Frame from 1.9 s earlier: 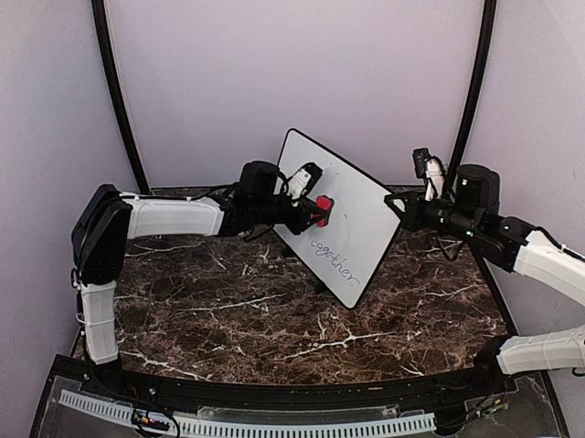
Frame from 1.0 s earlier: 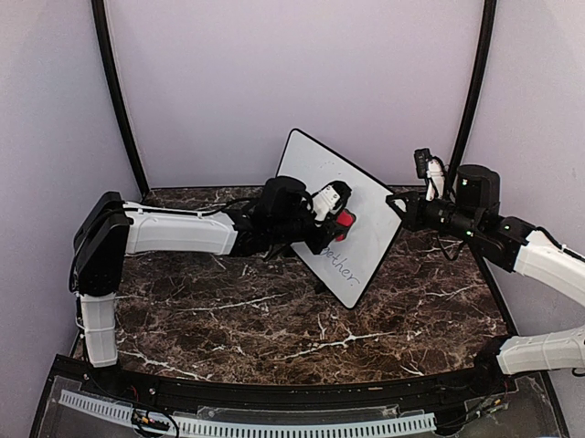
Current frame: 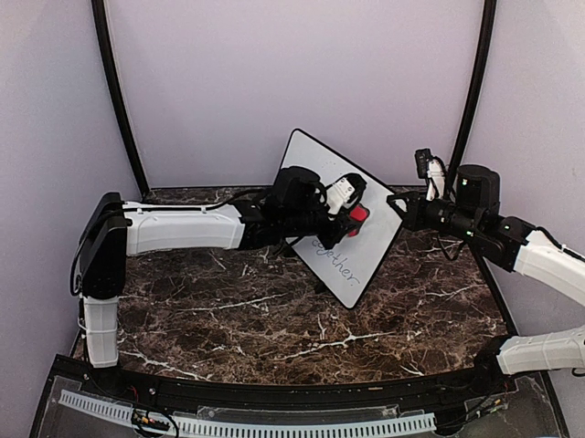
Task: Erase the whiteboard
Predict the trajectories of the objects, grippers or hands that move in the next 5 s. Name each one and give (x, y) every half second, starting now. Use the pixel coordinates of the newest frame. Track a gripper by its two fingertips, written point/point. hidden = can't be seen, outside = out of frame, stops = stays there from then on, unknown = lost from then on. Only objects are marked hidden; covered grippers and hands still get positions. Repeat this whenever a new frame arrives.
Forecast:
whiteboard: (335, 215) (323, 214) (326, 214) (325, 214) stops
red eraser: (357, 220) (382, 247) (367, 225) (367, 221) (373, 248) (375, 231) (349, 241) (295, 193) (254, 189) (251, 192) (249, 200)
robot's left gripper: (353, 218)/(359, 225) (379, 242)/(384, 250) (359, 218)/(365, 225) (363, 218)/(368, 225) (368, 245)/(372, 252) (371, 225)/(377, 232) (344, 242)/(349, 248) (291, 187)/(297, 191) (250, 191)/(256, 194) (246, 187)/(252, 191) (247, 199)/(253, 203)
robot's right gripper: (387, 200)/(389, 199) (383, 200)/(384, 199) (385, 199)/(386, 199) (383, 200)/(385, 200) (381, 200)/(382, 200) (381, 200)/(382, 200) (382, 200)/(383, 200) (380, 202)/(381, 201) (378, 205)/(379, 204) (376, 201)/(377, 200) (376, 198)/(377, 197)

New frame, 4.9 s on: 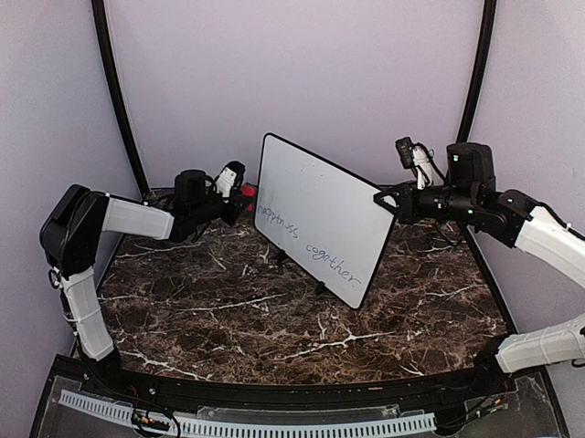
whiteboard: (321, 215) (324, 216) (326, 218) (328, 230) (325, 229) (325, 229) (325, 230) (325, 230) (327, 233) stops
red eraser: (248, 197) (252, 210) (251, 209) (251, 210) (251, 210) (251, 214) (252, 212) (253, 210) (254, 207) (254, 193) (256, 200)
robot's left gripper: (246, 195)/(251, 199) (250, 207)/(255, 211) (249, 206)/(254, 210) (249, 207)/(254, 211) (250, 205)/(255, 209) (250, 211)/(255, 215) (250, 211)/(255, 215) (251, 204)/(256, 208) (253, 204)/(257, 209) (249, 190)/(254, 195) (252, 196)/(256, 202)
robot's right gripper: (375, 197)/(376, 197) (377, 197)/(378, 197) (378, 206)/(387, 204) (372, 185)/(384, 184) (377, 193)/(390, 194) (361, 190)/(374, 192) (361, 192)/(373, 193) (360, 200)/(361, 200) (371, 208)/(372, 208) stops

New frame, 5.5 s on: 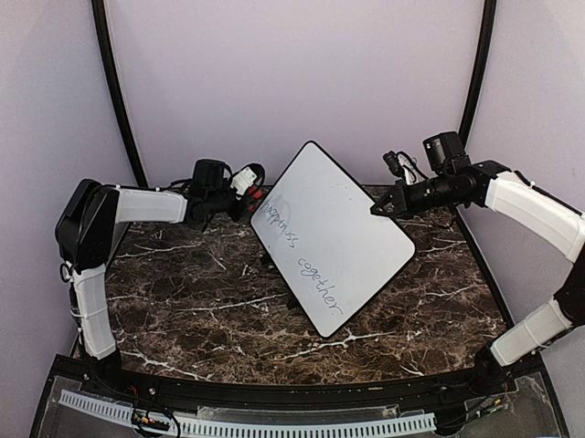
red eraser: (255, 199) (258, 200) (262, 201) (266, 203) (270, 207) (268, 204) (258, 201) (252, 199) (255, 195) (262, 195) (268, 196)
robot's left gripper: (250, 195)/(255, 200) (254, 192)/(259, 198) (258, 196)/(263, 202) (261, 200)/(265, 206) (270, 208)/(275, 214) (261, 194)/(266, 200) (258, 201)/(263, 206) (246, 199)/(252, 203) (254, 192)/(258, 197) (259, 200)/(262, 204) (267, 196)/(270, 200)
robot's right gripper: (373, 210)/(374, 210) (373, 210)/(374, 210) (375, 211)/(375, 211) (375, 211)/(376, 211) (376, 212)/(377, 212) (374, 211)/(375, 212) (372, 207)/(375, 208) (358, 187)/(364, 189) (359, 187)/(367, 188) (357, 193)/(365, 193) (356, 195)/(357, 195)

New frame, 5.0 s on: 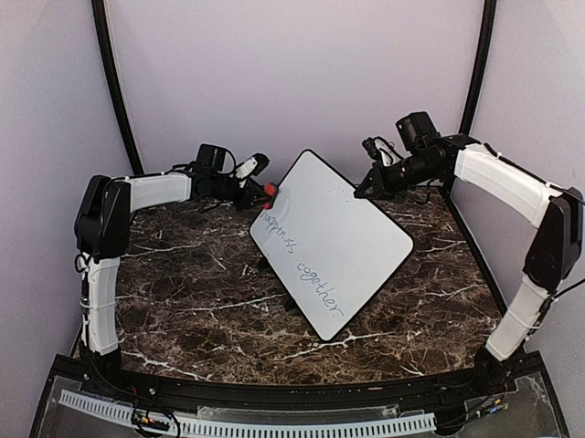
red eraser: (269, 196) (271, 201) (272, 202) (271, 200) (263, 206) (265, 202) (268, 197) (274, 187) (274, 194) (271, 201) (268, 203)
robot's left gripper: (268, 195)/(271, 199) (271, 199)/(273, 204) (271, 201)/(274, 206) (271, 198)/(273, 203) (263, 206)/(265, 211) (274, 199)/(277, 203) (267, 203)/(271, 207) (275, 185)/(278, 189) (271, 200)/(275, 204) (271, 199)/(275, 202) (267, 204)/(271, 207)

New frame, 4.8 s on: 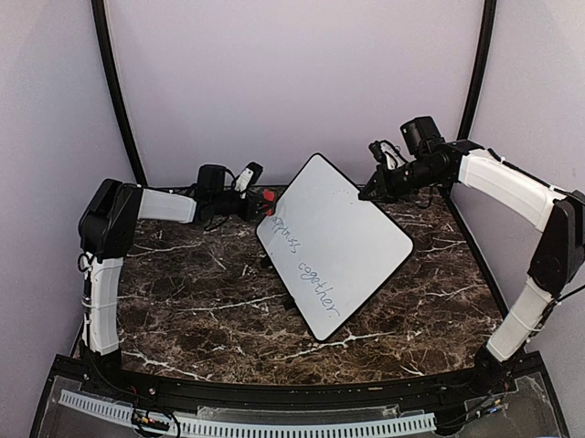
red eraser: (269, 203) (265, 205) (270, 211) (272, 215) (266, 219) (263, 221) (272, 219) (269, 213) (273, 216) (281, 222) (271, 218)
robot's left gripper: (268, 203)/(272, 206) (264, 207)/(269, 209) (263, 212)/(268, 214) (274, 217)/(279, 220) (258, 220)/(263, 223) (262, 221)/(267, 225) (272, 219)/(277, 223) (263, 211)/(269, 215) (270, 216)/(275, 220) (278, 221)/(283, 226) (271, 216)/(276, 221)

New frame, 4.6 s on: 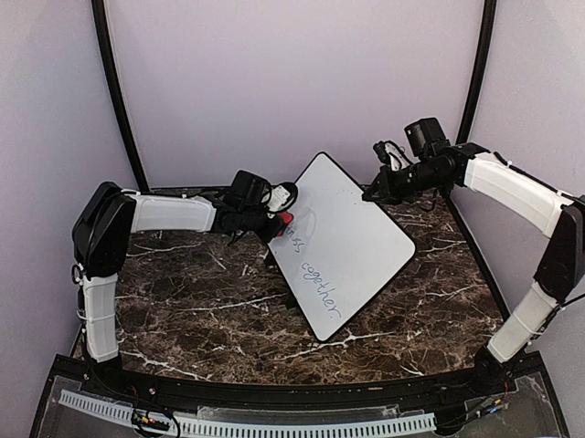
red eraser: (283, 224) (267, 215) (269, 220) (283, 224) (280, 224) (276, 223) (286, 227) (277, 224) (281, 224) (292, 228) (283, 225)
robot's left gripper: (280, 222)/(285, 227) (264, 214)/(269, 218) (265, 218)/(270, 223) (281, 222)/(286, 227) (270, 217)/(276, 221) (272, 222)/(278, 226) (287, 227)/(292, 232) (277, 219)/(282, 223) (276, 224)/(281, 228) (291, 228)/(297, 234) (276, 222)/(282, 227)

